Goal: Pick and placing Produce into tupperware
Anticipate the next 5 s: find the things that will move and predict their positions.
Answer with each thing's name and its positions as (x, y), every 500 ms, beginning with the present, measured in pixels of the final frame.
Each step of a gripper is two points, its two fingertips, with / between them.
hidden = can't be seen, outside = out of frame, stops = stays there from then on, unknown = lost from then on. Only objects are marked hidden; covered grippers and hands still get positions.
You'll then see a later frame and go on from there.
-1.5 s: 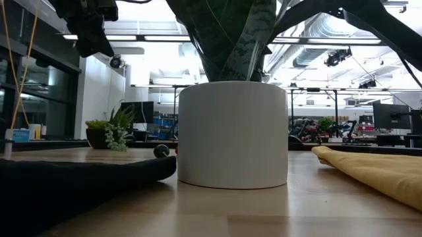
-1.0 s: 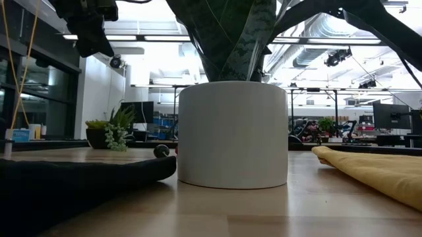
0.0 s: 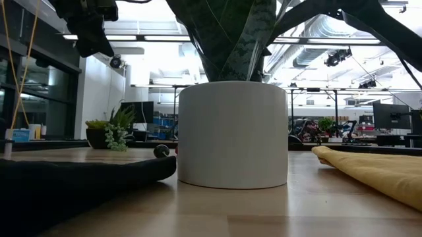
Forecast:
robot's right gripper: (245, 119)/(253, 121) (245, 120)/(252, 121) (252, 129)/(259, 131) (248, 130)/(255, 131) (249, 129)/(256, 131) (248, 129)/(257, 131) (249, 126)/(258, 128) (245, 103)/(253, 107) (238, 78)/(247, 86) (236, 75)/(245, 84) (226, 69)/(227, 76)

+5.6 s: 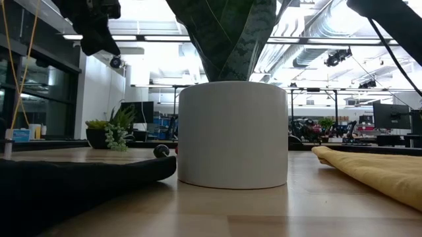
robot's right gripper: (233, 58)/(232, 65) (238, 44)/(238, 51) (235, 43)/(236, 49) (256, 67)/(258, 74) (267, 93)/(266, 97) (265, 110)/(260, 111) (260, 122)/(255, 122) (254, 129)/(247, 127) (242, 116)/(239, 116) (239, 95)/(248, 100) (236, 93)/(249, 98)

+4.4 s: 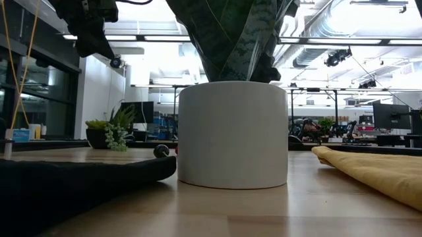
robot's left gripper: (112, 58)/(112, 58) (112, 58)/(112, 58) (110, 57)/(110, 57) (102, 54)/(102, 54) stops
robot's right gripper: (241, 98)/(248, 102) (236, 93)/(249, 98) (235, 92)/(250, 97) (240, 115)/(257, 118) (232, 120)/(256, 125) (232, 123)/(254, 128) (232, 131)/(253, 136) (235, 138)/(256, 142) (235, 143)/(256, 148) (238, 145)/(259, 149) (241, 146)/(262, 149)

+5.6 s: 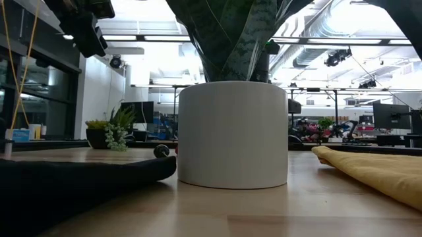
robot's left gripper: (103, 55)/(103, 55) (103, 55)/(103, 55) (102, 55)/(102, 55) (102, 55)/(102, 55) (103, 55)/(103, 55) (103, 55)/(103, 55) (103, 55)/(103, 55) (103, 55)/(103, 55) (103, 55)/(103, 55) (99, 56)/(99, 56) (94, 57)/(94, 57)
robot's right gripper: (242, 147)/(263, 149) (242, 146)/(258, 149) (240, 151)/(257, 153) (242, 150)/(258, 153) (243, 151)/(257, 153) (244, 151)/(254, 152) (239, 140)/(250, 142) (238, 125)/(250, 126) (232, 110)/(243, 111) (236, 92)/(246, 93) (240, 86)/(250, 86)

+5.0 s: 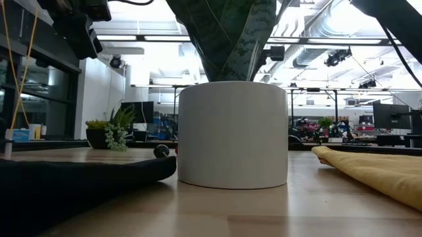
robot's right gripper: (240, 86)/(250, 86) (247, 89)/(256, 89) (249, 95)/(258, 96) (248, 117)/(257, 118) (248, 125)/(258, 126) (245, 125)/(255, 126) (244, 125)/(256, 127) (242, 119)/(255, 121) (242, 99)/(254, 100) (243, 75)/(255, 77) (231, 52)/(245, 55)

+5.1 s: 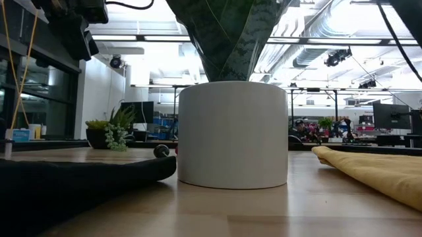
robot's left gripper: (87, 59)/(87, 59) (90, 58)/(90, 58) (88, 59)/(88, 59) (85, 61)/(85, 61) (90, 60)/(90, 60) (102, 57)/(102, 57) (105, 57)/(105, 57) (106, 59)/(106, 59) stops
robot's right gripper: (229, 45)/(243, 47) (224, 7)/(241, 14) (213, 49)/(230, 54) (227, 26)/(241, 29) (276, 22)/(288, 27) (303, 54)/(311, 64) (306, 75)/(312, 82) (294, 103)/(300, 105) (277, 126)/(286, 127) (271, 134)/(279, 135) (269, 133)/(278, 133)

